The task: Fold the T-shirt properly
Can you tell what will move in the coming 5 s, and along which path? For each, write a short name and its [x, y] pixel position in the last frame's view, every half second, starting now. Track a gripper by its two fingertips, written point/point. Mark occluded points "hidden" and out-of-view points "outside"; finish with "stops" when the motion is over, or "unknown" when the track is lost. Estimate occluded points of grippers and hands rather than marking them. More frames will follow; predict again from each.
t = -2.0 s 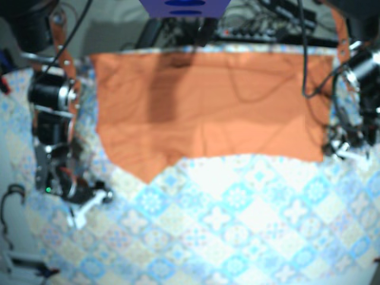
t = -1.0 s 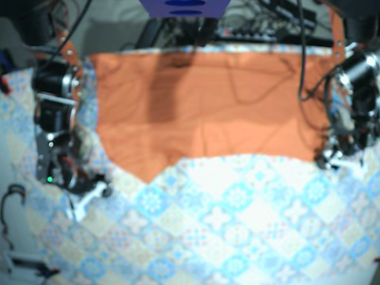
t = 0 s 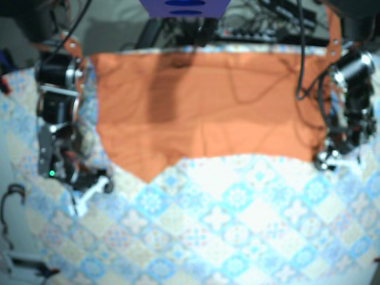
robot's left gripper: [324, 153]/[314, 164] [324, 151]/[315, 163] [321, 153]/[312, 164] [319, 153]/[310, 164] [317, 151]/[309, 161] [312, 152]/[312, 152] stops
robot's right gripper: [115, 181]/[106, 180] [115, 178]/[106, 177] [115, 179]/[106, 177] [115, 179]/[105, 177] [115, 179]/[105, 177] [119, 179]/[109, 177] [125, 169]/[112, 168] [137, 170]/[123, 170] [140, 163]/[127, 162] [143, 162]/[133, 161] [143, 159]/[143, 159]

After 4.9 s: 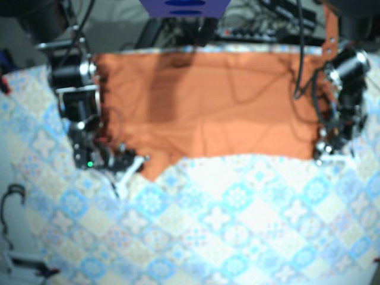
robot's left gripper: [312, 151]/[312, 152] [313, 147]/[313, 148] [319, 141]/[318, 141] [324, 134]/[323, 134] stops
robot's right gripper: [143, 159]/[143, 159] [143, 166]/[143, 166] [136, 166]/[136, 166] [123, 157]/[122, 157] [116, 145]/[115, 145] [126, 160]/[109, 163] [149, 162]/[132, 165] [151, 161]/[135, 164] [157, 158]/[141, 160] [153, 164]/[137, 167] [139, 163]/[123, 165]

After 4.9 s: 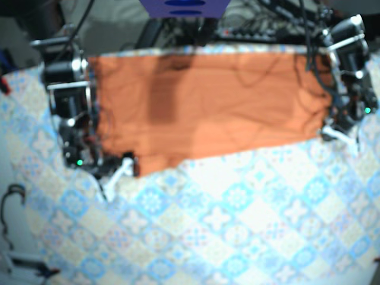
orange T-shirt: [207, 107] [207, 107] [208, 107] [208, 107] [208, 107] [208, 106] [207, 104] [207, 100] [207, 96] [207, 92] [208, 89]
robot's left gripper: [322, 134]/[322, 134] [322, 134]/[322, 134] [322, 134]/[322, 134] [322, 134]/[322, 134] [322, 134]/[322, 134] [324, 133]/[323, 133] [324, 132]/[324, 133] [324, 129]/[323, 129] [325, 121]/[324, 121] [326, 120]/[326, 120] [319, 117]/[318, 117]
robot's right gripper: [141, 164]/[124, 166] [148, 163]/[132, 164] [151, 162]/[137, 163] [151, 159]/[151, 159] [143, 163]/[142, 163] [135, 162]/[134, 163] [131, 150]/[131, 150] [117, 147]/[116, 147] [118, 129]/[117, 130] [115, 118]/[115, 118] [120, 103]/[119, 103]

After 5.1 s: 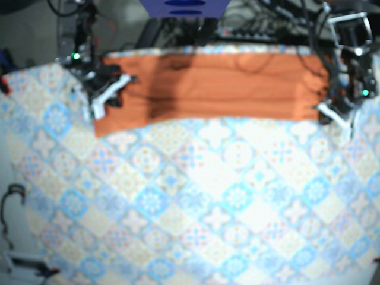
orange T-shirt: [208, 89] [209, 88] [211, 86] [212, 85] stops
robot's left gripper: [319, 117]/[319, 117] [320, 117]/[319, 117] [319, 109]/[319, 109] [331, 109]/[330, 109] [329, 104]/[328, 104] [328, 101]/[327, 101] [330, 105]/[329, 105] [331, 106]/[330, 106] [328, 105]/[327, 104] [327, 97]/[327, 97] [327, 89]/[326, 89]
robot's right gripper: [124, 99]/[123, 99] [133, 88]/[133, 88] [135, 84]/[135, 84] [136, 83]/[135, 83] [123, 82]/[122, 82] [123, 82]/[122, 82] [125, 82]/[120, 82] stops

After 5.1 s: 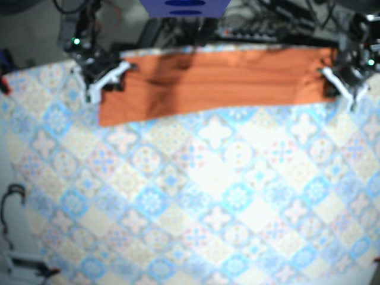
robot's left gripper: [327, 89]/[326, 89] [333, 91]/[326, 88] [335, 72]/[327, 69] [337, 72]/[330, 68] [343, 105]/[335, 100] [341, 79]/[338, 78] [348, 70]/[338, 68] [342, 60]/[325, 63] [347, 68]/[331, 72] [337, 74]/[322, 79] [334, 80]/[321, 87]

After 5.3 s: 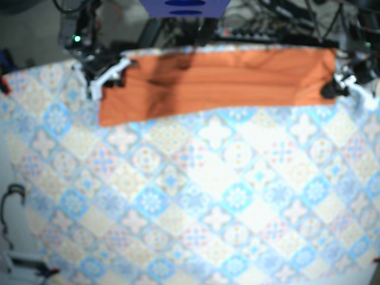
orange T-shirt: [213, 83] [213, 83] [213, 82] [213, 82] [211, 82] [208, 82] [199, 83] [189, 84] [182, 85] [178, 86] [175, 86]
robot's left gripper: [332, 81]/[319, 87] [329, 80]/[316, 86] [326, 73]/[313, 77] [324, 70]/[311, 75] [316, 65]/[314, 65] [309, 67]/[308, 67] [288, 74]/[286, 73] [265, 83]/[264, 81] [240, 84]/[239, 81] [217, 87]/[217, 85] [205, 86]/[204, 84]
robot's right gripper: [128, 77]/[118, 78] [128, 78]/[118, 78] [128, 77]/[119, 77] [128, 78]/[118, 78] [128, 78]/[118, 78] [128, 78]/[118, 78] [128, 78]/[119, 78] [128, 78]/[118, 78] [125, 87]/[116, 87] stops

